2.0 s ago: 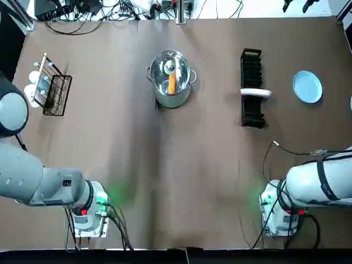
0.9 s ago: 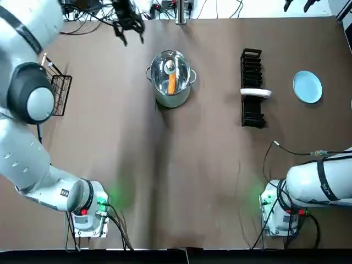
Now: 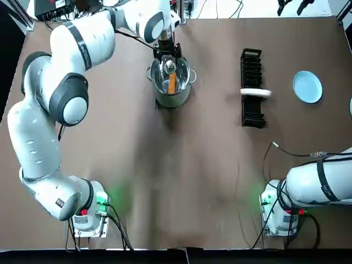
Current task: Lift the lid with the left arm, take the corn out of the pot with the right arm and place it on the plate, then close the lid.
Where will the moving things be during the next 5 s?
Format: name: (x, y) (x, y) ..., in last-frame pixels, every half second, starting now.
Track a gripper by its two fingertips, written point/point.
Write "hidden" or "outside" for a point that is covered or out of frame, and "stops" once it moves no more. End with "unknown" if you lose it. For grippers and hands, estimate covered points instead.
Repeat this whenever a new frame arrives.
glass pot lid: (171, 72) (171, 72) (171, 72) (170, 72) (169, 71) (138, 54) (107, 37) (93, 35) (95, 37) stops
left gripper: (161, 64)/(177, 63) (162, 67)/(178, 66) (164, 67)/(175, 65) (166, 67)/(174, 65) (165, 66)/(173, 65) (133, 50)/(141, 48) (102, 33)/(109, 30) (87, 29)/(96, 27) (89, 31)/(97, 28) stops
right gripper: (278, 15)/(298, 15) (277, 16)/(296, 16) (275, 18)/(294, 16) (274, 18)/(294, 17) (274, 18)/(294, 17) (248, 30)/(267, 28) (222, 41)/(241, 40) (186, 53)/(204, 53) (167, 63)/(183, 65) (164, 74)/(179, 76) (165, 81)/(178, 82)

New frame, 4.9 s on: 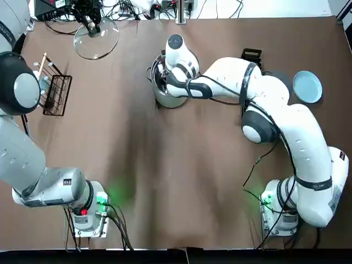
glass pot lid: (96, 38) (97, 39) (97, 39) (105, 41) (123, 49) (150, 61) (160, 66) (169, 71) stops
orange corn cob: hidden hidden hidden hidden (205, 44) (245, 32) (279, 49) (312, 66) (309, 81) (310, 83) (309, 84)
left gripper: (91, 32)/(99, 30) (91, 33)/(100, 31) (92, 33)/(100, 31) (99, 35)/(107, 33) (118, 42)/(126, 41) (146, 55)/(154, 54) (155, 60)/(163, 59) (164, 66)/(173, 65) (165, 67)/(173, 65) (166, 68)/(174, 66) (164, 67)/(177, 66)
right gripper: (164, 80)/(179, 82) (167, 82)/(176, 83) (167, 77)/(175, 78) (177, 62)/(186, 63) (200, 42)/(210, 43) (240, 31)/(250, 32) (273, 49)/(283, 47) (307, 67)/(315, 63) (305, 83)/(312, 79) (305, 85)/(313, 81) (303, 83)/(315, 79)

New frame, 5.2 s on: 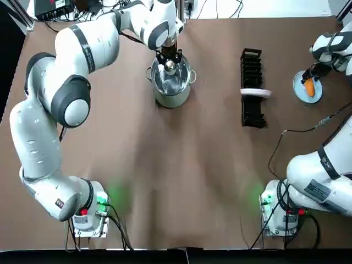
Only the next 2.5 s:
left gripper: (163, 67)/(178, 65) (149, 52)/(166, 51) (113, 29)/(131, 30) (92, 20)/(111, 22) (68, 16)/(88, 18) (67, 16)/(87, 17)
right gripper: (303, 82)/(316, 79) (305, 56)/(320, 53) (304, 28)/(321, 26) (298, 10)/(317, 10) (294, 8)/(314, 7) (291, 7)/(311, 6)

